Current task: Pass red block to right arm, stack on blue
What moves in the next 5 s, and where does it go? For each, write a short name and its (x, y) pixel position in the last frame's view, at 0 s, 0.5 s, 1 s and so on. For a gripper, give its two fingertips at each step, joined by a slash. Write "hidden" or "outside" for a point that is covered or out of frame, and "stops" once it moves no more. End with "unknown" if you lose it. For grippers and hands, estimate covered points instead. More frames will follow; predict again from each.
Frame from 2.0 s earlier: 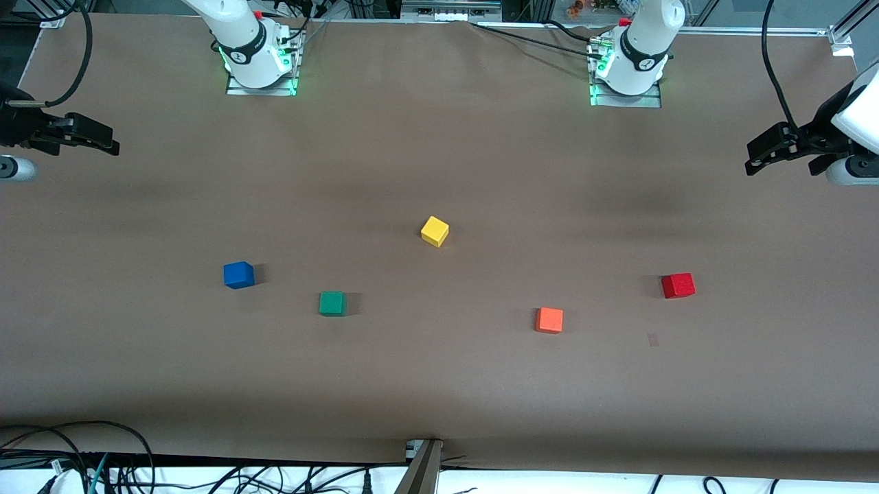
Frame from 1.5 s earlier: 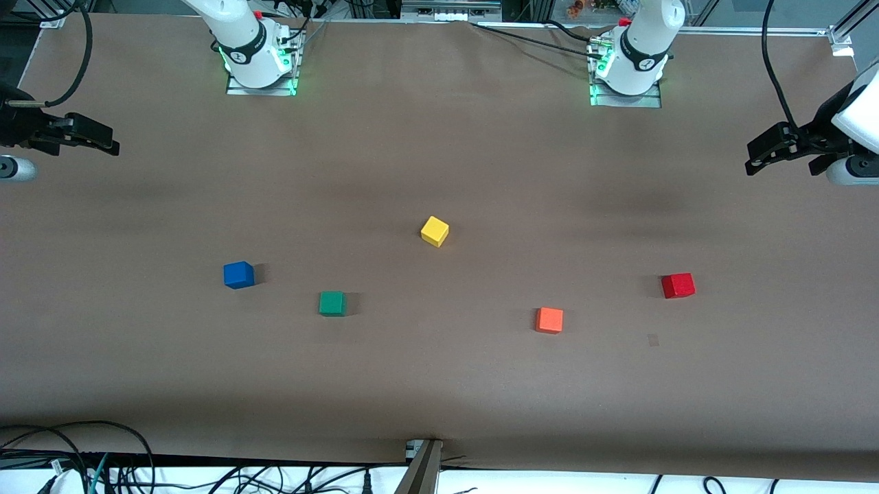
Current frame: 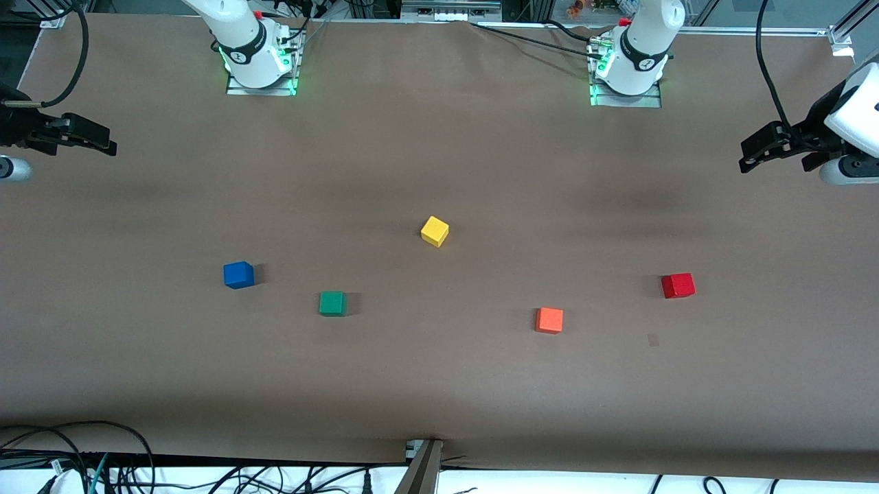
robot's left gripper: (743, 166)/(801, 165) (743, 166)/(801, 165) (733, 178)/(789, 177) (736, 191)/(791, 189) (823, 159)/outside (853, 175)/outside (834, 205)/(854, 244) (784, 228)/(792, 266) (741, 244)/(747, 281) (716, 253)/(723, 289) (699, 260)/(708, 296)

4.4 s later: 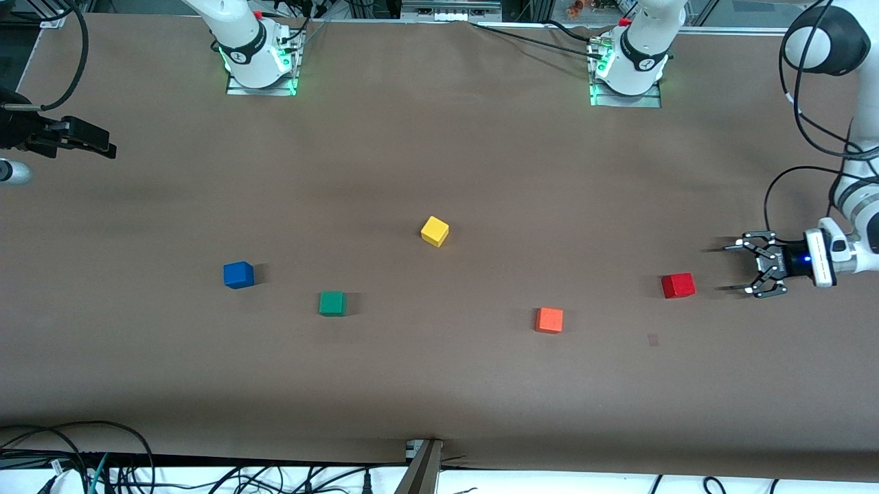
red block: (679, 285) (679, 285) (679, 285) (679, 285) (679, 285) (677, 285) (659, 289) (608, 299) (558, 309) (484, 300) (401, 272)
robot's left gripper: (722, 252)/(730, 288) (703, 258)/(711, 294) (690, 265)/(697, 301) (676, 268)/(683, 303) (670, 271)/(676, 303) (667, 276)/(671, 297) (648, 280)/(651, 301) (617, 276)/(617, 300) (546, 292)/(546, 321) (467, 285)/(469, 316) (381, 259)/(388, 288)
robot's right gripper: (57, 152)/(112, 153) (57, 153)/(111, 153) (57, 153)/(111, 154) (58, 153)/(112, 154) (58, 155)/(112, 155) (58, 155)/(112, 155) (60, 157)/(114, 157) (102, 174)/(148, 171) (169, 191)/(201, 185) (240, 207)/(254, 200) (275, 222)/(277, 217)

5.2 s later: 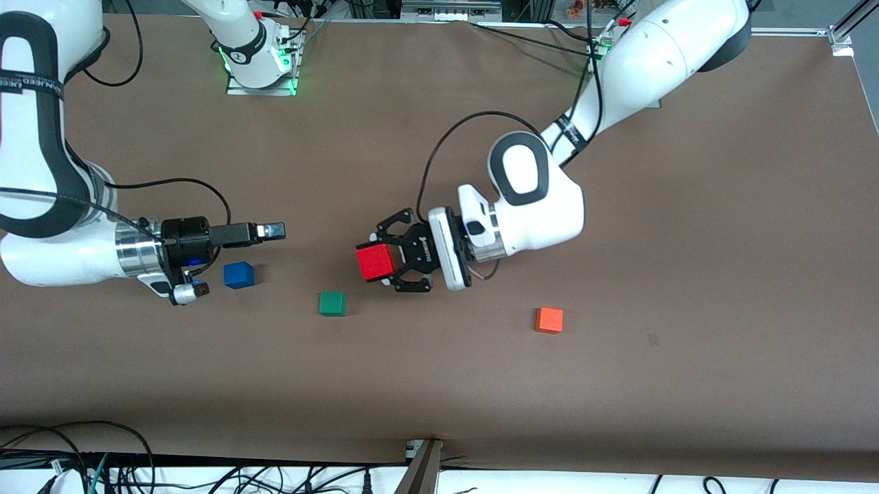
red block: (375, 261) (354, 248) (339, 236) (339, 236) (339, 236) (339, 236) (342, 238) (341, 249) (321, 248) (289, 248) (257, 248)
robot's left gripper: (360, 249)/(368, 278) (338, 238)/(347, 269) (322, 225)/(331, 255) (323, 227)/(333, 257) (323, 226)/(332, 257) (323, 227)/(332, 257) (323, 220)/(335, 260) (339, 231)/(358, 282) (350, 243)/(371, 294) (410, 245)/(432, 300) (561, 251)/(571, 306)
robot's right gripper: (286, 231)/(285, 228) (313, 255)/(312, 258) (321, 256)/(318, 263) (330, 251)/(330, 257) (338, 245)/(341, 250) (341, 246)/(343, 249) (340, 246)/(342, 249) (332, 252)/(334, 255) (311, 251)/(315, 254) (280, 252)/(294, 251) (239, 254)/(259, 249)

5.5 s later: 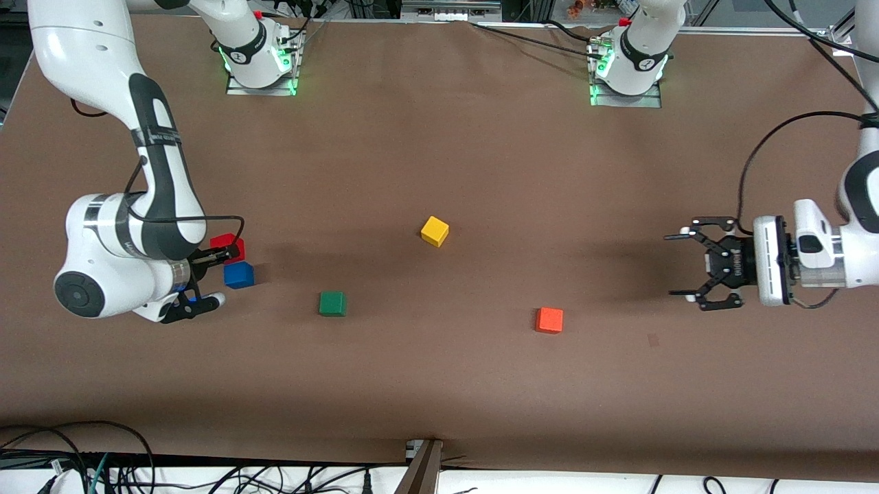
red block: (227, 248) (225, 258) (229, 266) stops
robot's left gripper: (666, 241)/(670, 290) (740, 235)/(753, 282) (799, 218)/(836, 261) (799, 202)/(858, 230) (797, 202)/(857, 226) (771, 198)/(833, 220) (742, 185)/(799, 194) (738, 180)/(793, 184) (741, 187)/(797, 190) stops
robot's right gripper: (215, 256)/(236, 250) (212, 268)/(233, 261) (218, 275)/(240, 268) (218, 277)/(239, 270) (216, 279)/(237, 273) (216, 279)/(238, 274) (216, 279)/(238, 274) (214, 279)/(239, 273) (195, 292)/(234, 283) (136, 277)/(183, 268) (94, 219)/(146, 209)

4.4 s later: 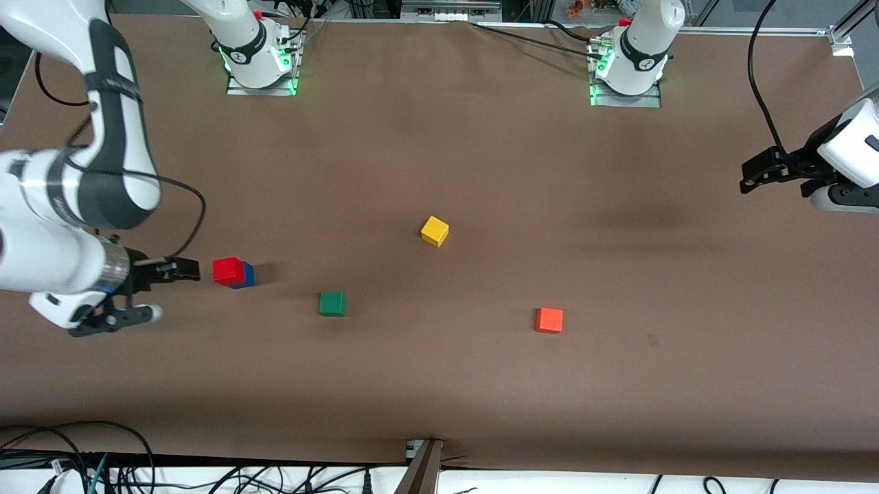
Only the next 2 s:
robot's right gripper: (152, 285)/(197, 276) (102, 233)/(153, 223) (66, 178)/(121, 169) (53, 139)/(109, 133) (60, 132)/(115, 129)

